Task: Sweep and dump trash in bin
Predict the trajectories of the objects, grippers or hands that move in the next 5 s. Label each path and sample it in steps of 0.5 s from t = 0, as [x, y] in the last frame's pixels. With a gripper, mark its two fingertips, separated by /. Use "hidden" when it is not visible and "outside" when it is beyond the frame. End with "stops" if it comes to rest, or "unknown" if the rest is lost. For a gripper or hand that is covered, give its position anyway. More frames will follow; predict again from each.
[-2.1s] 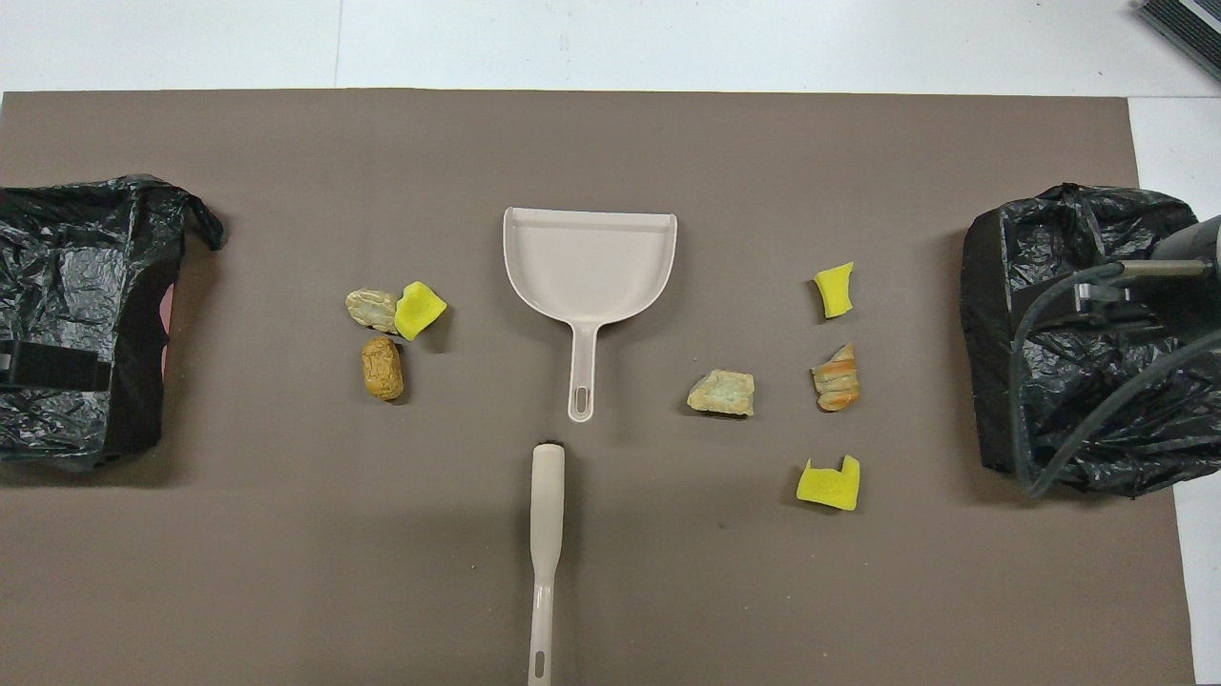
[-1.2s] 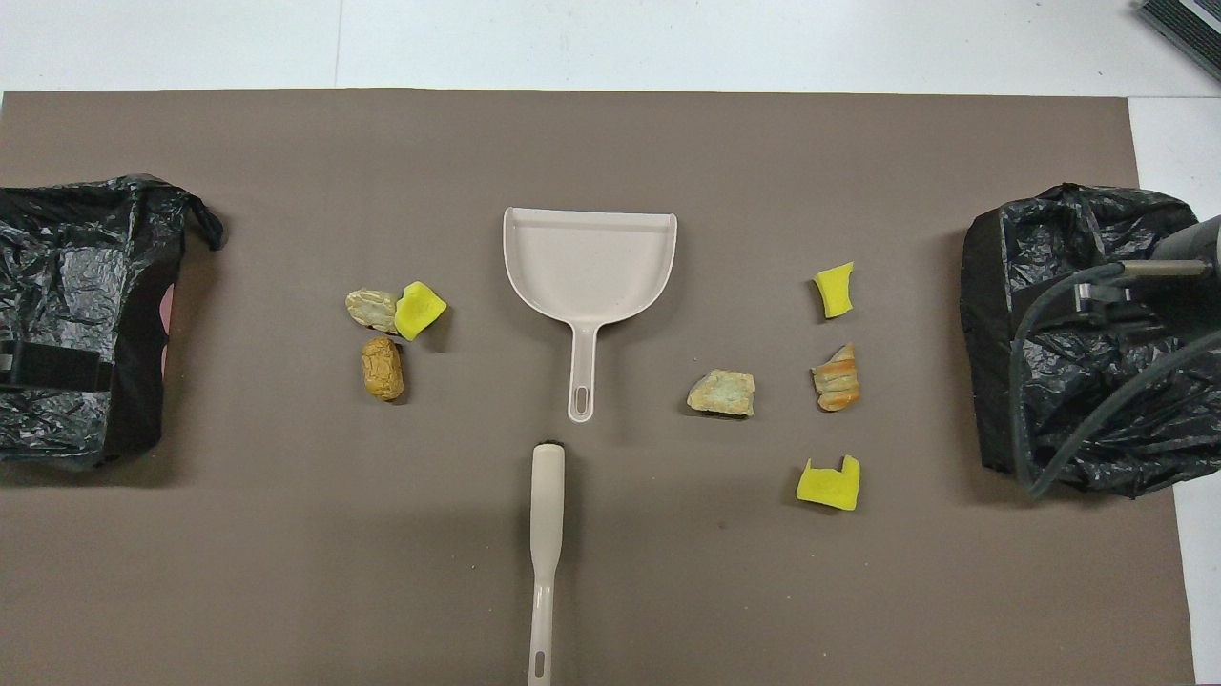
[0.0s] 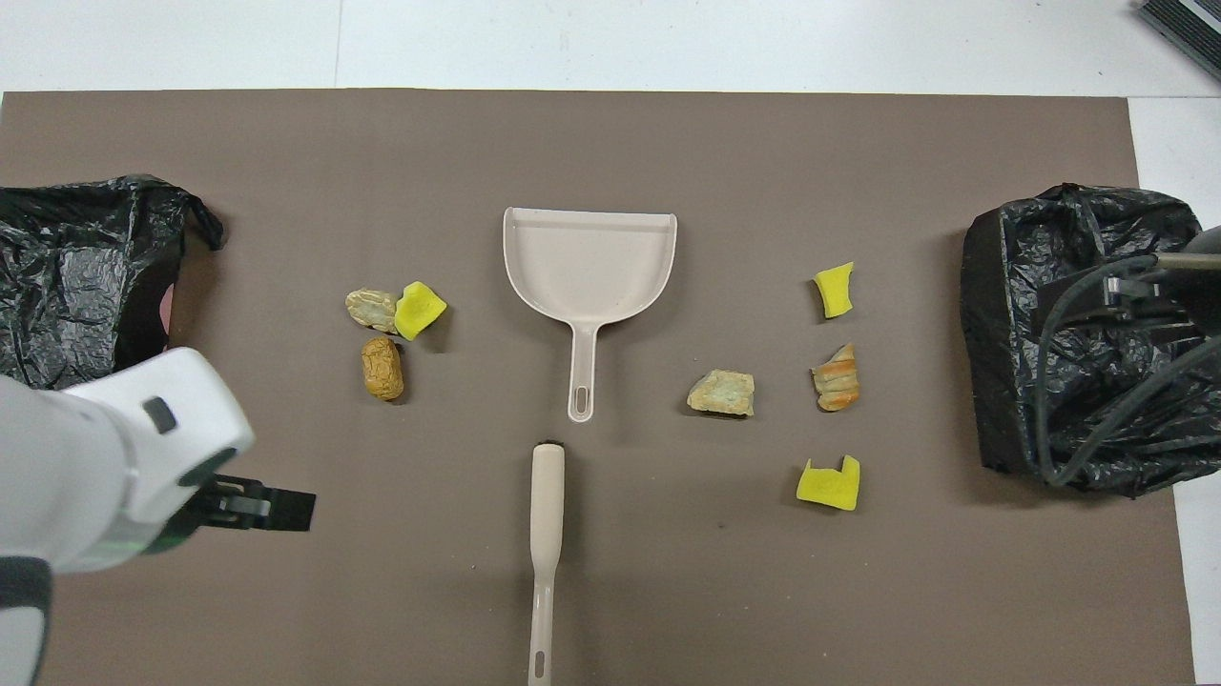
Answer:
beige dustpan: [588, 282] [588, 282] [588, 282] [588, 282] [588, 282] [588, 282] [588, 282] [588, 282] [583, 276] [577, 269] [572, 263]
beige hand brush: [546, 556] [546, 556] [546, 556] [546, 556] [553, 557] [540, 561] [479, 569] [419, 577] [351, 509] [284, 439] [217, 370]
robot's left gripper: [288, 502]/[181, 489] [460, 573]/[367, 562] [547, 612]/[467, 601] [584, 636]/[510, 626] [577, 635]/[521, 627] [555, 635]/[534, 631] [504, 660]/[482, 658] [422, 674]/[397, 674] [320, 596]/[293, 598] [238, 483]/[210, 488] [238, 449]/[211, 454]
robot's right gripper: [1151, 331]/[1038, 323] [1163, 329]/[1050, 319] [1078, 286]/[973, 282] [883, 248]/[796, 245] [747, 276]/[668, 273] [667, 306]/[597, 304] [633, 323]/[568, 322] [607, 342]/[548, 344] [599, 346]/[563, 347] [598, 341]/[574, 342] [607, 329]/[583, 336]

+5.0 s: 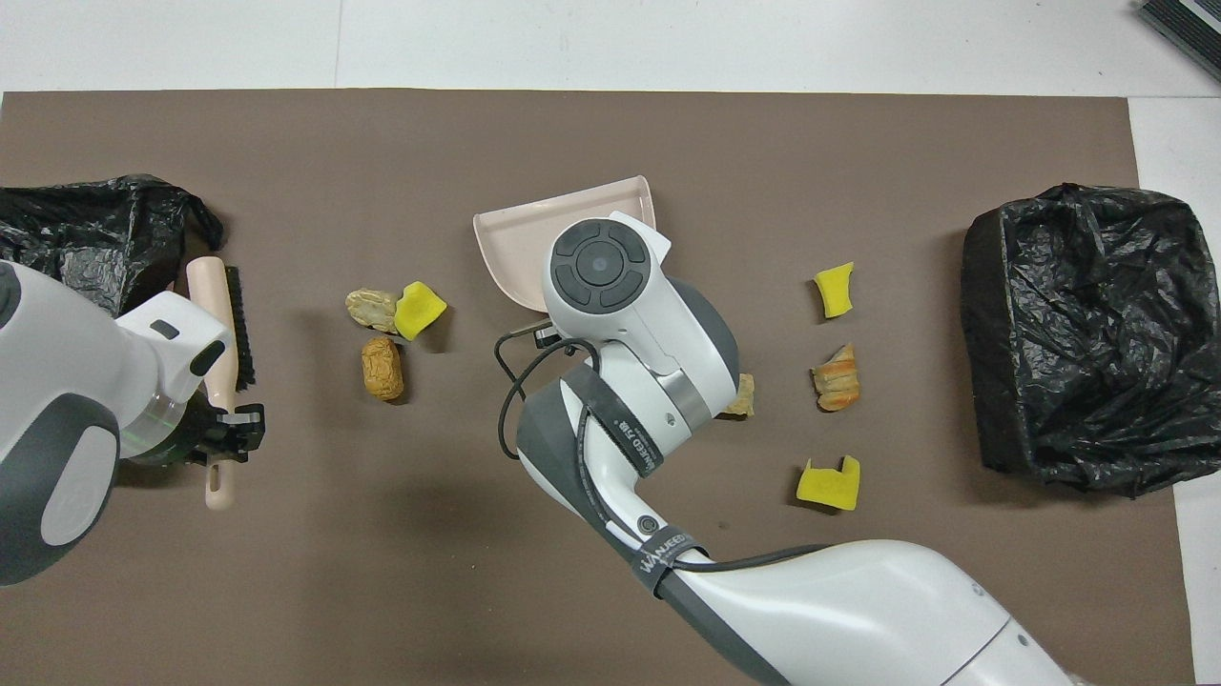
beige dustpan: [572, 263] [564, 278] [571, 299] [576, 333] [579, 349] [578, 357] [580, 360] [580, 363] [580, 366] [580, 366] [588, 359]
beige hand brush: [217, 370] [225, 362] [261, 362] [325, 357] [395, 353] [462, 360] [406, 379] [366, 398] [433, 399] [498, 403] [499, 422]
pale oval bread piece: [372, 309] [372, 309] [372, 309] [374, 309] [425, 315] [488, 325] [497, 329] [496, 330] [503, 329] [531, 322] [555, 312]
yellow sponge chunk: [420, 309] [420, 309] [420, 309] [420, 309] [462, 336] [512, 360] [524, 368] [526, 370] [535, 372] [575, 368] [599, 368]
brown nugget: [384, 368] [384, 368] [384, 368] [384, 368] hidden hidden [429, 379] [432, 379] [469, 375] [540, 374] [561, 371]
robot's left gripper: [238, 449]/[211, 454] [244, 437]/[218, 442] [279, 432]/[256, 438] [344, 422]/[323, 428] [414, 416]/[394, 420] [490, 434]/[470, 436] [426, 455]/[402, 460] [388, 472]/[367, 479] [462, 462]/[442, 467] [521, 468]/[501, 470] [518, 492]/[496, 494]
robot's right gripper: [607, 329]/[583, 335] [632, 329]/[614, 345] [656, 316]/[648, 338] [660, 328]/[658, 352] [657, 338]/[657, 361] stops

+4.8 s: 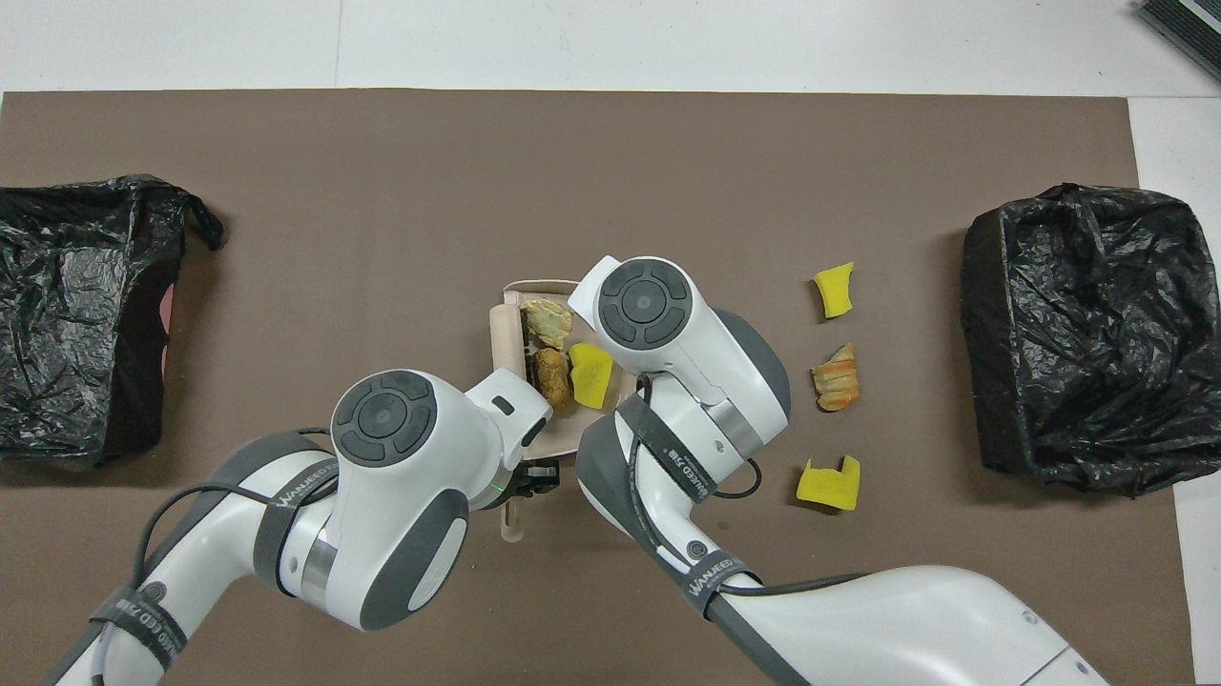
beige dustpan: [580, 366] [607, 343] [686, 307] [836, 281] [994, 265] [1071, 281] [1147, 297] [1164, 299] [1180, 298] [1187, 275] [1076, 248]
beige hand brush: [509, 414] [474, 442] [509, 489] [543, 518] [568, 537] stops
pale oval bread piece: [546, 320] [576, 293] [654, 252] [806, 224] [965, 207] [1038, 229] [1111, 251] [1074, 251] [1033, 244] [1032, 240] hidden
yellow sponge chunk: [589, 375] [622, 351] [703, 317] [853, 296] [1010, 284] [1091, 298] [1172, 313] [1127, 330] [1091, 336] [1099, 330] [1099, 330]
brown nugget: [551, 377] [582, 355] [658, 320] [806, 295] [961, 279] [1038, 297] [1115, 316] [1076, 320] [1035, 321] [1034, 320] hidden
robot's left gripper: [525, 484]/[504, 486] [498, 509]/[475, 513] [521, 554]/[498, 560] [585, 608]/[563, 612] [590, 604]/[569, 608] [600, 587]/[542, 599] [539, 475]/[467, 497] [453, 413]/[377, 428] [329, 383]/[250, 394] [218, 374]/[127, 379] [122, 396]/[10, 398]
robot's right gripper: [659, 344]/[661, 368] [686, 326]/[689, 350] [775, 284]/[777, 310] [937, 249]/[936, 277] [1131, 263]/[1130, 292] outside outside outside outside outside outside/[1219, 274]

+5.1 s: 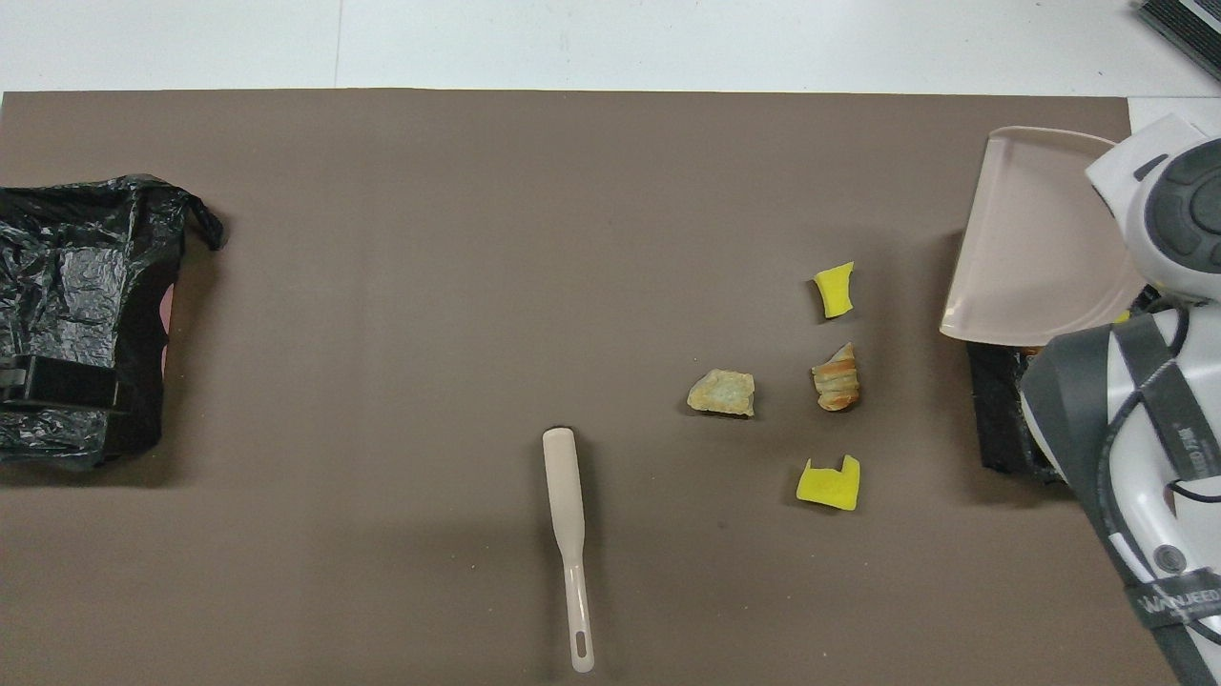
beige dustpan: [1059, 244] [861, 171] [714, 153] [600, 223] [570, 243] [549, 263] stops
robot's left gripper: [119, 396]/[7, 398] [116, 382]/[2, 383] [98, 375]/outside [104, 379]/outside [105, 378]/outside [105, 378]/outside [105, 377]/outside [105, 377]/outside [104, 373]/outside [163, 271]/[54, 271] [394, 240]/[306, 245]
robot's right gripper: [1205, 239]/[1195, 272] [963, 221]/[941, 246] [767, 235]/[741, 246] [619, 297]/[593, 299] [589, 305]/[564, 306] [561, 331]/[537, 332] [575, 325]/[534, 328] [583, 318]/[523, 321] [604, 397]/[536, 403] [612, 511]/[549, 521] [607, 594]/[552, 608]

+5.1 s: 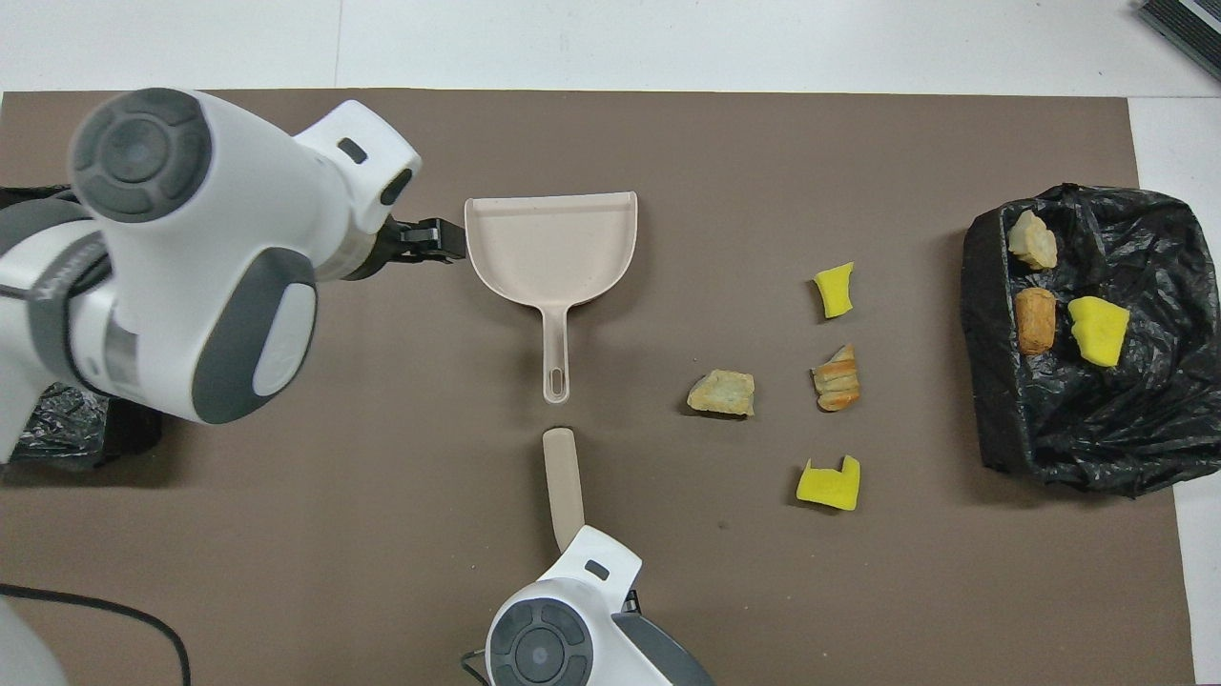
beige dustpan: [551, 267] [551, 267] [551, 267] [551, 267] [551, 269] [534, 270] [486, 264] [465, 354] [464, 398] [508, 417] [512, 416]
beige hand brush: [568, 539] [572, 538] [575, 538] [651, 539] [762, 544] [817, 575] [826, 583] [817, 571] [792, 519] [734, 454] [697, 436]
pale angular bread piece: [721, 393] [721, 393] [721, 393] [721, 393] [721, 393] [721, 393] [721, 393] [721, 393] [717, 387] [691, 364] [641, 350]
notched yellow sponge piece: [830, 484] [830, 484] [830, 484] [830, 484] [830, 484] [830, 484] [830, 484] [825, 482] [787, 452] [727, 385] [674, 361]
robot's left gripper: [443, 250]/[358, 255] [542, 275]/[463, 282] [569, 329]/[496, 332] [584, 348]/[512, 350] [570, 358]/[526, 359] [537, 363]/[513, 362] [436, 378]/[410, 365] [361, 481]/[339, 459] [347, 478]/[332, 455] [397, 498]/[385, 475] [402, 494]/[389, 472]
robot's right gripper: [605, 604]/[552, 618] [597, 620]/[555, 630] [586, 624]/[565, 625] [651, 619]/[630, 615] [743, 624]/[722, 613] [774, 659]/[755, 643] [787, 657]/[770, 640] [777, 648]/[760, 632] [753, 596]/[736, 583] [701, 523]/[684, 511] [689, 514]/[669, 508]

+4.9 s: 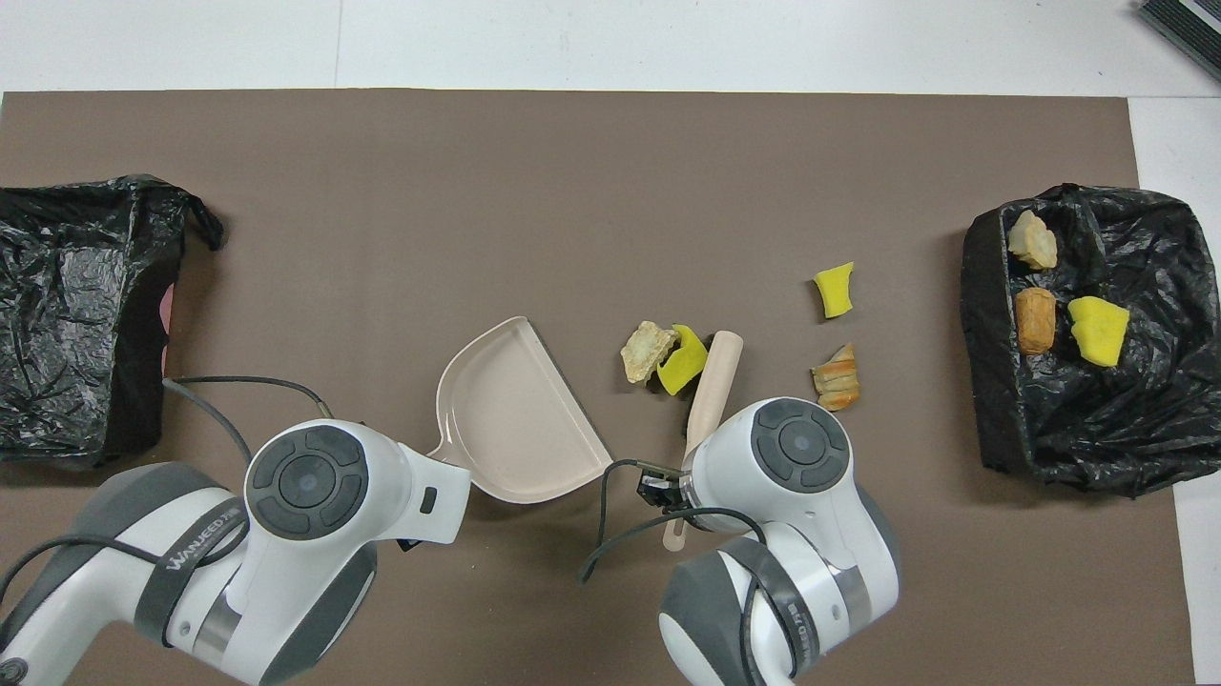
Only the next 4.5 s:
beige dustpan: [511, 417] [513, 411] [511, 408] [510, 404] [507, 401] [506, 400] [506, 400] [506, 400] [506, 398] [519, 388]
beige hand brush: [702, 433] [670, 459] [620, 506] [585, 517] [601, 467] [643, 378] [643, 373] [616, 426] [625, 432] [743, 381]
pale angular bread piece: [647, 351] [612, 345] [589, 345] [586, 352] [585, 353] [582, 354] [578, 359] [547, 383] [519, 399] [529, 388]
notched yellow sponge piece: [681, 360] [633, 370] [577, 389] [554, 385] [559, 391] [574, 408] [565, 410] [534, 429] [509, 447] [521, 437]
robot's left gripper: [401, 494]/[388, 472] [405, 488]/[392, 467] [405, 487]/[391, 466] [404, 487]/[390, 466] [403, 486]/[389, 465] [403, 486]/[389, 466] [403, 486]/[389, 466] [403, 486]/[388, 466] [404, 485]/[389, 465] [420, 473]/[405, 453]
robot's right gripper: [688, 513]/[669, 506] [681, 541]/[661, 541] [655, 588]/[634, 594] [625, 601]/[604, 609] [631, 565]/[610, 573] [686, 449]/[666, 457] [688, 427]/[670, 436] [655, 500]/[637, 511] [666, 506]/[647, 515] [779, 450]/[758, 455]

